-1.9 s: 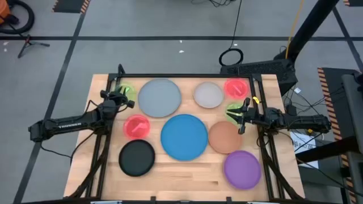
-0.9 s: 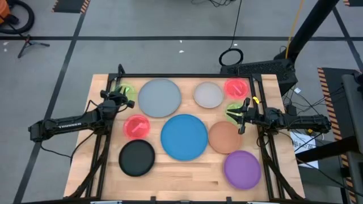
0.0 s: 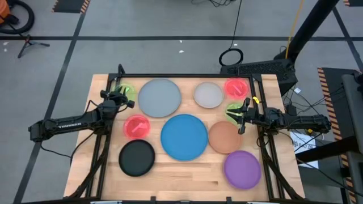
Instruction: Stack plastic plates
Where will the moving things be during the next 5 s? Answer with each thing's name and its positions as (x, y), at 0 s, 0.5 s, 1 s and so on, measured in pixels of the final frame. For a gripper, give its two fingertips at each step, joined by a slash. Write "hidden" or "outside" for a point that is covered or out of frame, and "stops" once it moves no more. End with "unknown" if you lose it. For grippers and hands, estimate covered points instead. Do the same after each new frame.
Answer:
robot's left gripper: (123, 87)/(126, 88) (123, 87)/(126, 88) (123, 87)/(126, 88) (123, 87)/(126, 88) (123, 87)/(126, 88) (124, 87)/(127, 88) (132, 92)/(134, 92) (135, 96)/(137, 97) (138, 100)/(140, 101) stops
robot's right gripper: (227, 113)/(227, 111) (227, 113)/(227, 111) (227, 117)/(227, 116) (232, 112)/(232, 109) (228, 108)/(228, 105) (226, 104)/(226, 101) (227, 99)/(227, 96) (227, 95)/(228, 92) stops

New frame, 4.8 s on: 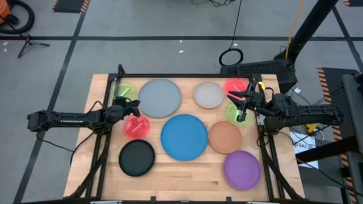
robot's left gripper: (138, 101)/(140, 102) (138, 101)/(140, 102) (147, 109)/(148, 110) (154, 114)/(155, 115) (161, 132)/(163, 133) (160, 138)/(162, 140) (158, 137)/(160, 139) (159, 135)/(159, 135) (158, 130)/(161, 132) (159, 126)/(164, 129) (163, 128)/(168, 131)

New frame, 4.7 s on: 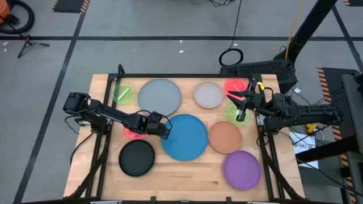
blue plate: (184, 137) (185, 138) (185, 140) (184, 140) (179, 128) (167, 105) (158, 94) (158, 96) stops
robot's left gripper: (160, 126)/(166, 129) (163, 128)/(169, 131) (165, 129)/(166, 130) (164, 128)/(165, 128) (162, 113)/(162, 113) (145, 90)/(145, 90) (138, 84)/(139, 84) (137, 84)/(140, 85) (139, 85)/(143, 87) (155, 89)/(158, 93) (160, 94)/(162, 99)
robot's right gripper: (227, 95)/(228, 92) (227, 95)/(228, 92) (227, 95)/(228, 92) (227, 95)/(228, 92) (227, 95)/(228, 92) (227, 95)/(228, 92) (227, 95)/(228, 92) (227, 95)/(228, 92) (226, 95)/(228, 92) (219, 99)/(219, 96) (200, 102)/(200, 99)

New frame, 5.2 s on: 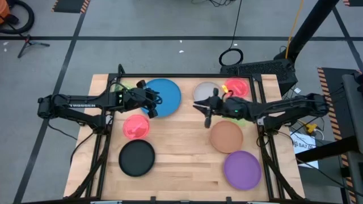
purple plate: (242, 169) (242, 169) (242, 169) (242, 169) (242, 169) (242, 169) (242, 169) (242, 169) (242, 169) (242, 168) (231, 176)
robot's left gripper: (160, 93)/(162, 98) (150, 87)/(153, 92) (142, 81)/(145, 85) (123, 71)/(128, 75) (127, 76)/(131, 80) stops
robot's right gripper: (193, 105)/(194, 102) (203, 109)/(205, 107) (203, 103)/(205, 102) (195, 99)/(196, 98) (204, 123)/(206, 122) (210, 135)/(212, 134) (217, 156)/(220, 154) (220, 169)/(227, 167) (222, 173)/(226, 172) (224, 174)/(225, 174) (215, 185)/(215, 185)

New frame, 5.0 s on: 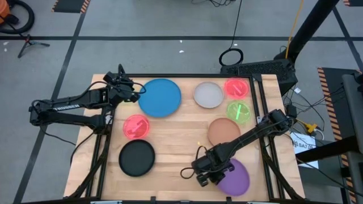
purple plate: (231, 176) (215, 175) (194, 150) (175, 111) (167, 88) (165, 93) (163, 96) stops
robot's left gripper: (128, 76)/(132, 79) (128, 76)/(132, 79) (128, 76)/(132, 79) (128, 75)/(133, 79) (128, 75)/(133, 79) (128, 75)/(133, 79) (128, 75)/(133, 78) (134, 81)/(138, 84) (138, 90)/(141, 94) (148, 110)/(150, 114) (149, 132)/(149, 137)
robot's right gripper: (215, 185)/(215, 185) (210, 184)/(210, 184) (190, 169)/(190, 169) (188, 119)/(188, 119) (181, 98)/(181, 98) (179, 100)/(179, 99) (179, 100)/(177, 97) (194, 93)/(194, 91) (191, 103)/(191, 102) (196, 102)/(196, 102) (199, 107)/(199, 107)

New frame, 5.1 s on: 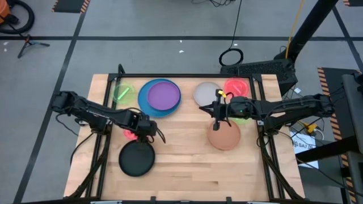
black plate: (137, 158) (137, 158) (137, 157) (137, 157) (142, 161) (147, 151) (152, 120) (158, 89) (161, 87) (161, 89) (162, 92)
robot's left gripper: (149, 135)/(148, 140) (149, 139)/(148, 144) (150, 139)/(149, 144) (152, 141)/(151, 146) (154, 145)/(152, 149) (154, 146)/(154, 147) (160, 120)/(160, 120) (148, 74)/(149, 74) (149, 77)/(150, 78) stops

